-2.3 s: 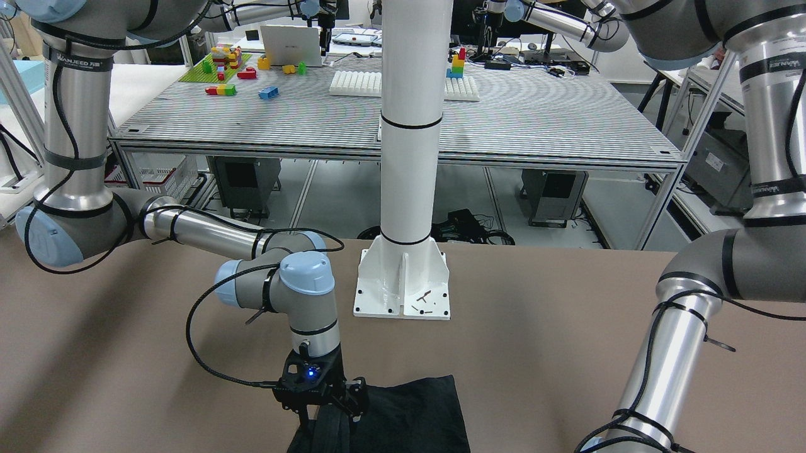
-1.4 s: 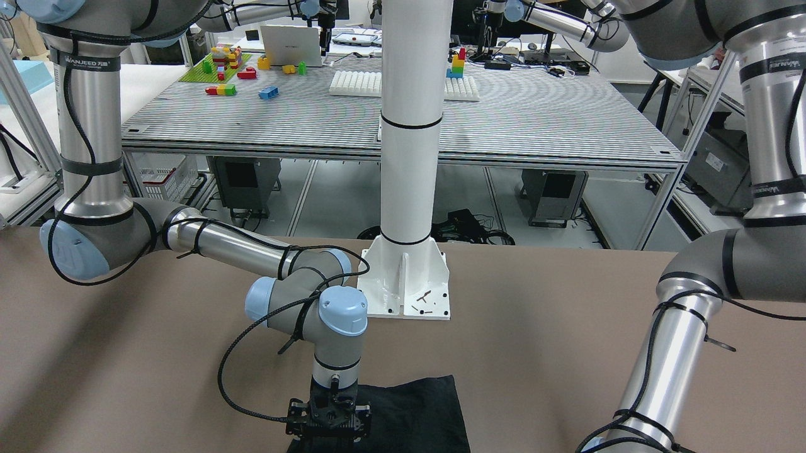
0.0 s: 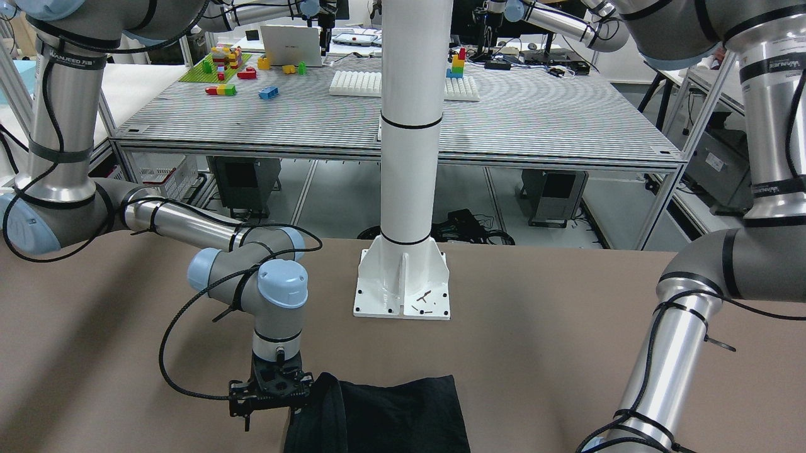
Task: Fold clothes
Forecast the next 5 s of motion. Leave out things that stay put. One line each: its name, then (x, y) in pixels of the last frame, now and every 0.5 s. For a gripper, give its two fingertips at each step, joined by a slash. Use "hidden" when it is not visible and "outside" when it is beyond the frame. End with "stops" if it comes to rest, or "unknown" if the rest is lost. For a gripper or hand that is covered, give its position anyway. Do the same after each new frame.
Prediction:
left gripper: (247, 430)/(296, 424) (277, 418)/(312, 412) (308, 405)/(327, 400) (328, 397)/(338, 393) (329, 398)/(338, 395) (320, 398)/(334, 394) (297, 396)/(323, 390) (282, 399)/(315, 391) (289, 414)/(316, 408) (281, 430)/(302, 425) (258, 440)/(279, 435)

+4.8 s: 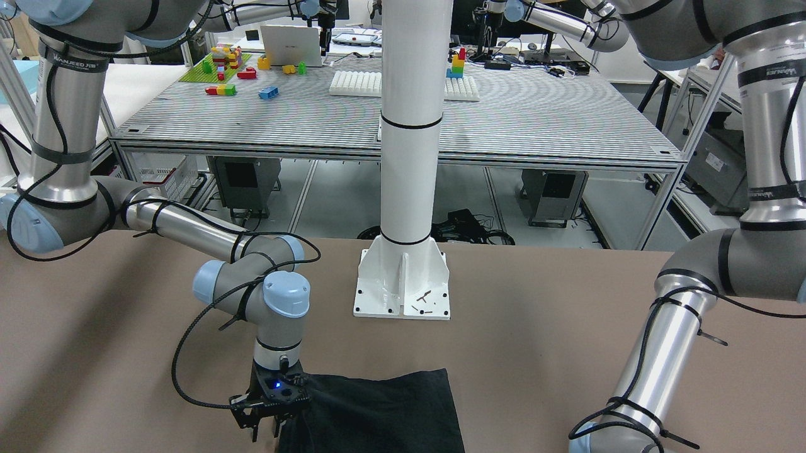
black garment: (374, 414) (374, 414) (374, 414) (373, 414) (366, 411) (359, 409) (354, 408) stops
left gripper: (254, 440)/(277, 435) (264, 439)/(283, 434) (274, 437)/(289, 433) (283, 434)/(294, 430) (277, 423)/(288, 420) (271, 412)/(281, 410) (260, 415)/(287, 407) (253, 435)/(290, 430) (249, 452)/(291, 452) outside outside

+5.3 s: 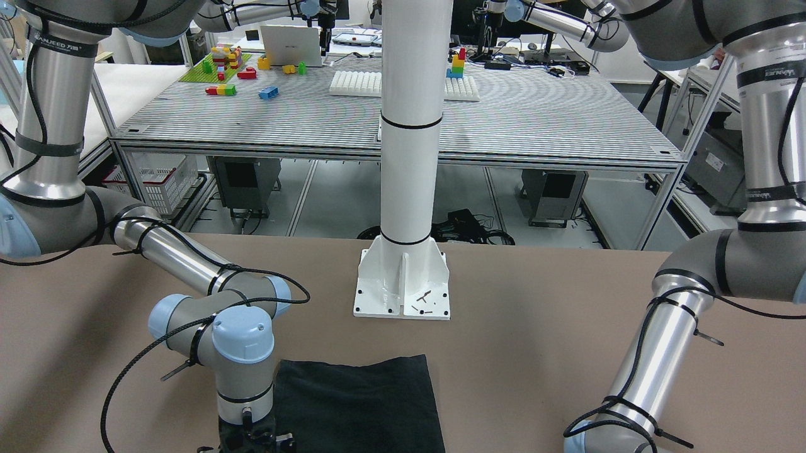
black garment: (353, 408) (353, 408) (345, 408) (336, 409) (328, 410) stops

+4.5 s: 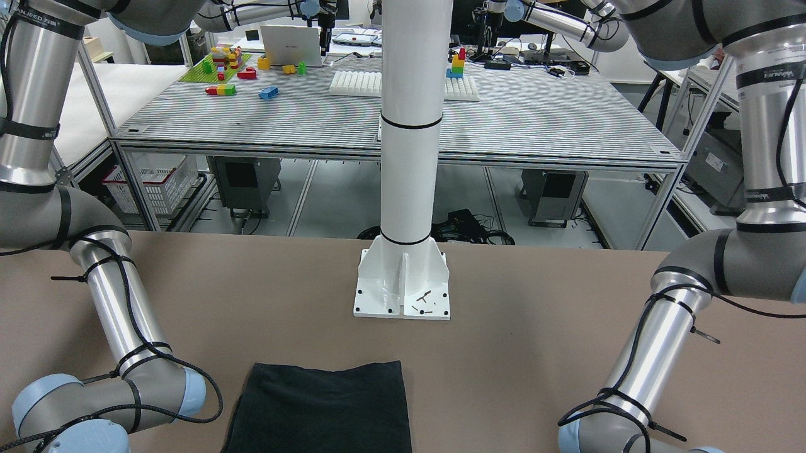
black garment: (322, 410) (322, 410) (323, 410) (326, 410) (328, 410) (339, 409) (360, 405) (381, 402) (390, 400) stops
right gripper: outside outside outside outside outside (417, 447)/(432, 450) (437, 434)/(460, 444) (458, 420)/(489, 438) (464, 402)/(497, 421) (458, 381)/(488, 396) (452, 360)/(478, 370)

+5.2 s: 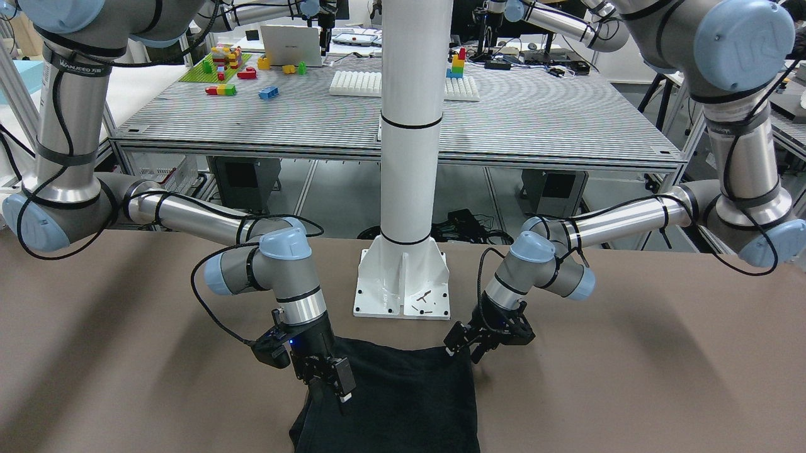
left gripper: (311, 390)/(344, 404) (320, 382)/(352, 395) (327, 374)/(359, 386) (326, 371)/(355, 384) (324, 368)/(351, 381) (324, 367)/(348, 379) (333, 374)/(349, 381) (342, 381)/(351, 383) (345, 361)/(352, 362) (346, 334)/(354, 334) (336, 343)/(344, 343)
right gripper: (450, 352)/(475, 361) (453, 352)/(468, 358) (456, 352)/(462, 355) (456, 353)/(462, 355) (456, 353)/(462, 356) (456, 354)/(462, 356) (455, 353)/(462, 355) (455, 352)/(461, 355) (450, 334)/(456, 337) (443, 312)/(449, 314) (448, 332)/(455, 335)

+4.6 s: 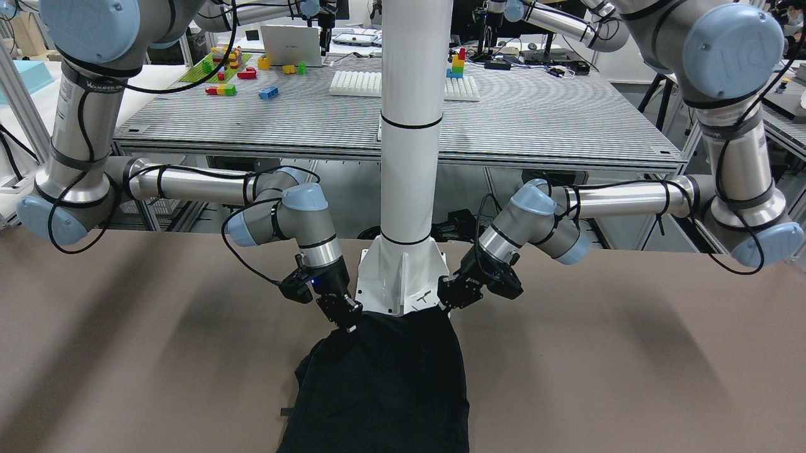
black garment: (384, 388) (380, 396) (374, 409) (366, 435) (363, 439) (360, 440) (358, 440) stops
left gripper: (346, 330)/(354, 330) (334, 345)/(342, 345) (320, 376)/(328, 376) (301, 439)/(311, 438) (300, 449)/(318, 448) (301, 451)/(329, 451) (302, 452)/(338, 452) outside outside outside outside
right gripper: (442, 308)/(448, 311) (450, 336)/(457, 338) (455, 355)/(462, 357) outside outside outside outside outside outside outside outside

